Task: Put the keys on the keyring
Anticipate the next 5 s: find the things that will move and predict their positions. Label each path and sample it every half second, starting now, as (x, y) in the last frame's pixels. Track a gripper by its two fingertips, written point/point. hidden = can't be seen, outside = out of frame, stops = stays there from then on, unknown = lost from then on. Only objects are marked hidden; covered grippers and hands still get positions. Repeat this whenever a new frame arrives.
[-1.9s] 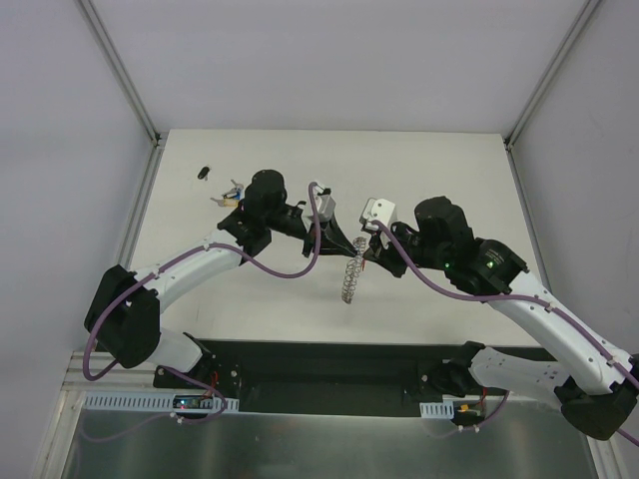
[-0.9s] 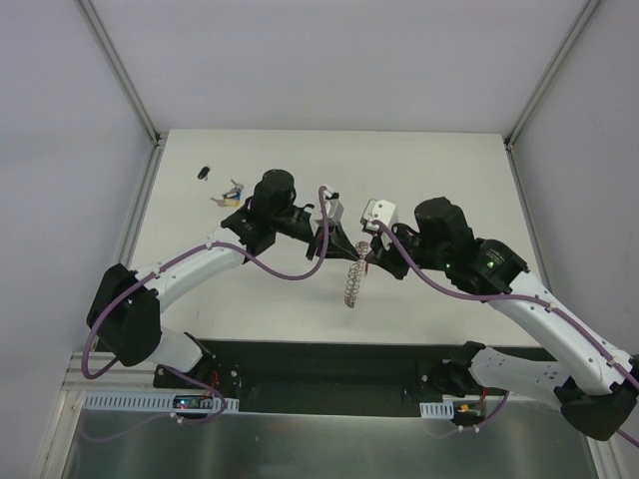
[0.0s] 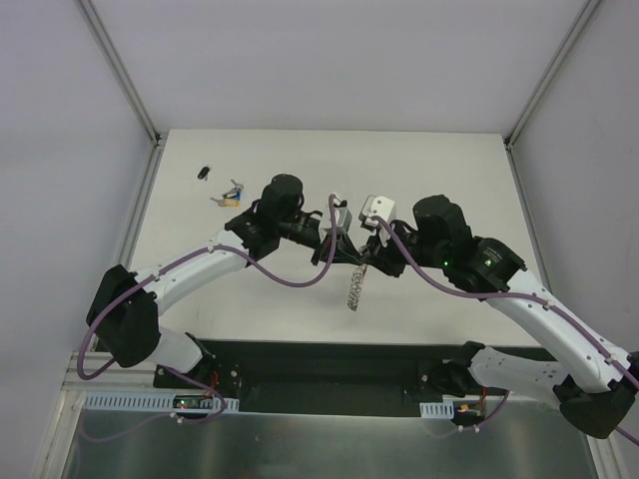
metal disc with keyrings: (357, 278) (353, 275) (356, 271) (355, 271) (353, 271) (352, 270) (352, 272) (354, 271) (354, 266) (350, 263) (347, 258)
key with red tag: (364, 265) (358, 263) (361, 259) (360, 259) (360, 260) (360, 259) (360, 259) (360, 260) (359, 258) (358, 254) (358, 250)
robot's left gripper: (364, 261)/(364, 261) (356, 256)/(356, 257) (357, 251)/(357, 252) (357, 252)/(357, 253) (358, 253)/(358, 254) (358, 251)/(358, 252) (356, 255)/(356, 256) (357, 250)/(357, 250) (355, 246)/(356, 246) (352, 241)/(352, 242) (351, 235)/(351, 236)
robot's right gripper: (361, 258)/(363, 252) (371, 251)/(378, 238) (365, 254)/(368, 246) (364, 253)/(366, 248) (363, 252)/(364, 249) (365, 251)/(365, 251) (360, 252)/(360, 252) (362, 254)/(362, 254) (360, 255)/(360, 255) (358, 250)/(358, 250) (357, 253)/(361, 245)

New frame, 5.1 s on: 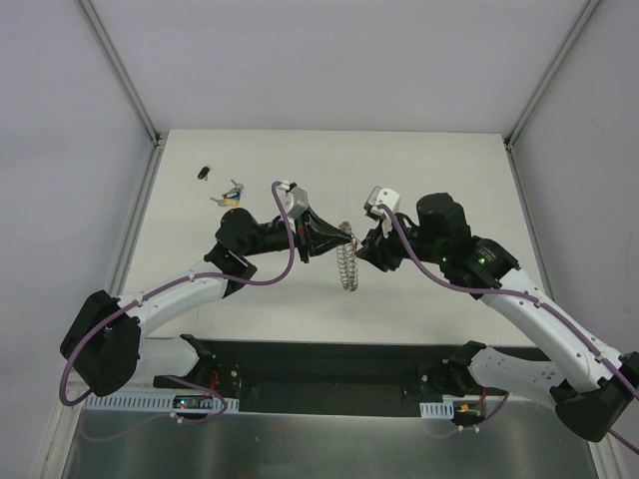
metal disc with keyrings: (346, 256) (346, 258) (346, 259) (349, 265) (351, 273) (350, 275) (349, 277) (348, 276) (351, 268) (348, 263) (369, 283)
key with red tag: (358, 249) (359, 251) (359, 253) (361, 257) (363, 264) (363, 266) (363, 269) (363, 267) (362, 263) (361, 259) (388, 281)
robot's left gripper: (351, 235)/(351, 236) (351, 237)/(351, 237) (351, 240)/(351, 240) (348, 235)/(350, 242) (347, 238)/(348, 249) (355, 252)/(354, 258) (356, 257)/(356, 258) (355, 253)/(355, 253) (353, 241)/(353, 242) (349, 237)/(350, 238) (344, 238)/(346, 250)
robot's right gripper: (356, 253)/(362, 243) (356, 248)/(362, 238) (355, 245)/(358, 240) (358, 244)/(358, 244) (360, 251)/(360, 251) (361, 255)/(361, 255) (360, 257)/(360, 257) (362, 255)/(362, 255) (363, 256)/(363, 256) (361, 249)/(361, 249) (360, 244)/(360, 244)

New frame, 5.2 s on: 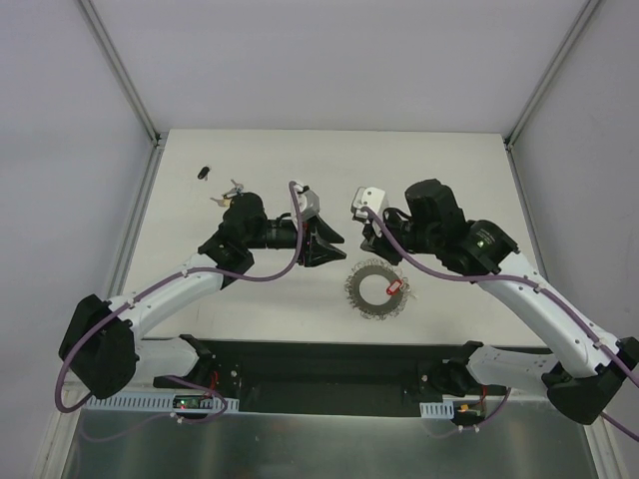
metal disc with keyrings: (376, 289) (376, 289) (377, 289) (378, 288) (356, 289) (342, 289) (340, 289) (340, 284) (339, 282) (335, 283) (333, 283)
key with red tag: (397, 288) (396, 286) (397, 286) (395, 285) (375, 285) (361, 285) (358, 285) (355, 275) (352, 271) (346, 271) hidden
robot's left gripper: (345, 240)/(347, 252) (353, 260)/(358, 275) (356, 274)/(363, 288) (356, 280)/(363, 291) (326, 281)/(334, 290) (313, 281)/(324, 291) (313, 282)/(324, 291) (313, 282)/(324, 291) (312, 282)/(324, 292) (303, 283)/(316, 293) (285, 273)/(301, 285)
robot's right gripper: (363, 246)/(363, 245) (392, 264)/(400, 260) (401, 273)/(406, 272) (402, 284)/(406, 284) (376, 282)/(386, 278) (353, 283)/(374, 269) (354, 285)/(378, 267) (387, 264)/(415, 254) (358, 267)/(375, 257) (355, 274)/(369, 257) (340, 275)/(348, 257)

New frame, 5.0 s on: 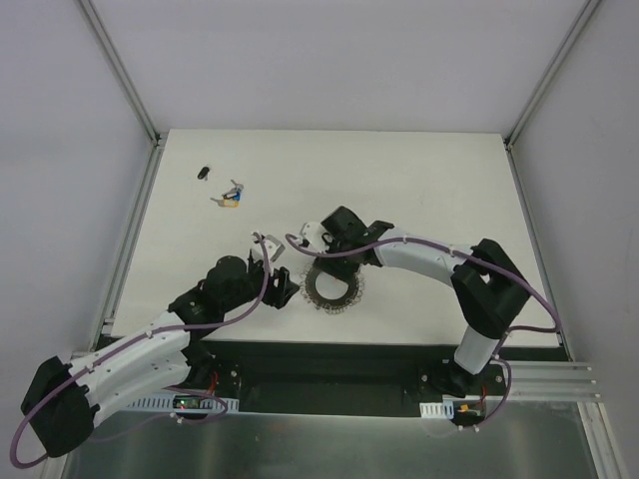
metal disc with keyrings: (332, 283) (334, 282) (338, 277) (340, 274) (341, 274) (343, 273) (345, 272) (354, 270) (364, 267) (371, 264) (369, 264)
key with red tag: hidden hidden hidden (351, 263) hidden hidden (372, 263) (381, 263) (391, 261) (400, 259) (394, 256)
robot's right gripper: (339, 275)/(346, 257) (338, 276)/(341, 260) (345, 264)/(345, 262) (368, 237)/(368, 237) (353, 262)/(359, 248) (349, 268)/(354, 252) (354, 261)/(355, 258) (371, 243)/(371, 243) (401, 247)/(410, 243) (387, 253)/(403, 243) (397, 257)/(400, 255)

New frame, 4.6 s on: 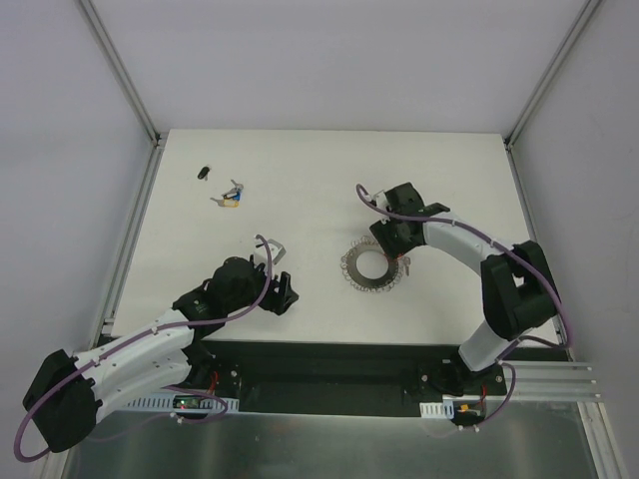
metal disc with keyrings: (371, 264) (368, 263) (356, 256) (346, 262) (345, 262) (345, 260) (334, 265) (326, 265) (325, 262) (324, 260) (321, 259)
key with red tag: (400, 259) (392, 255) (382, 247) (370, 248) (369, 255) hidden (348, 266) (336, 265) (334, 263) stops
robot's left gripper: (281, 283)/(298, 294) (283, 282)/(300, 293) (297, 267)/(313, 282) (328, 259)/(343, 283) (351, 250)/(363, 272) (353, 257)/(354, 259) (333, 266)/(335, 268) (325, 264)/(326, 266) (327, 260)/(328, 261) (326, 258)/(328, 260) (322, 256)/(324, 258)
robot's right gripper: (389, 255)/(404, 245) (398, 257)/(399, 256) (386, 248)/(386, 248) (371, 249)/(372, 249) (369, 252)/(369, 252) (369, 248)/(371, 247) (364, 242)/(372, 238) (346, 263)/(353, 254) (334, 264)/(340, 251) (329, 259)/(334, 252) (328, 257)/(332, 251)

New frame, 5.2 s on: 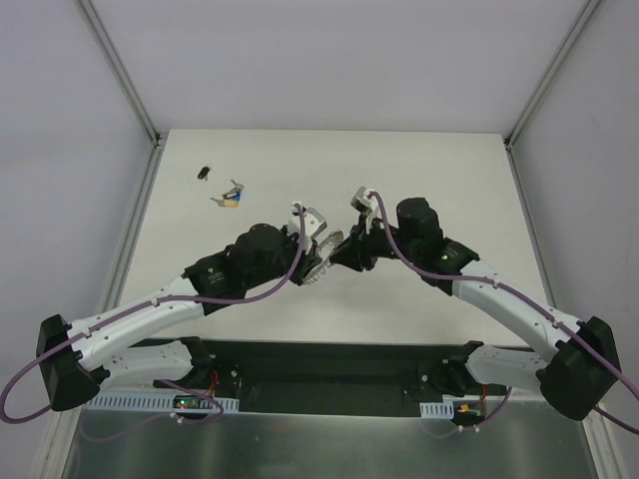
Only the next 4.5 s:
metal disc with keyrings: (319, 258) (325, 270) (350, 277) (352, 284) (339, 273) (344, 238) (345, 247) (356, 252) stops
key with red tag: (330, 261) (342, 267) (353, 270) (360, 269) (361, 264) (363, 234) (371, 266) (383, 274) (390, 273) (390, 273)
robot's left gripper: (320, 255)/(321, 256) (315, 252)/(319, 256) (311, 256)/(318, 264) (299, 252)/(317, 273) (274, 251)/(301, 274) (264, 250)/(294, 266) (243, 253)/(276, 260) (230, 253)/(266, 259) (213, 257)/(250, 260) (191, 255)/(230, 254)
robot's right gripper: (331, 257)/(334, 251) (337, 258)/(340, 252) (342, 264)/(345, 258) (351, 264)/(353, 258) (354, 260)/(356, 255) (356, 231)/(360, 225) (364, 261)/(369, 257) (378, 269)/(384, 268) (388, 251)/(420, 248) (442, 223)/(480, 232)

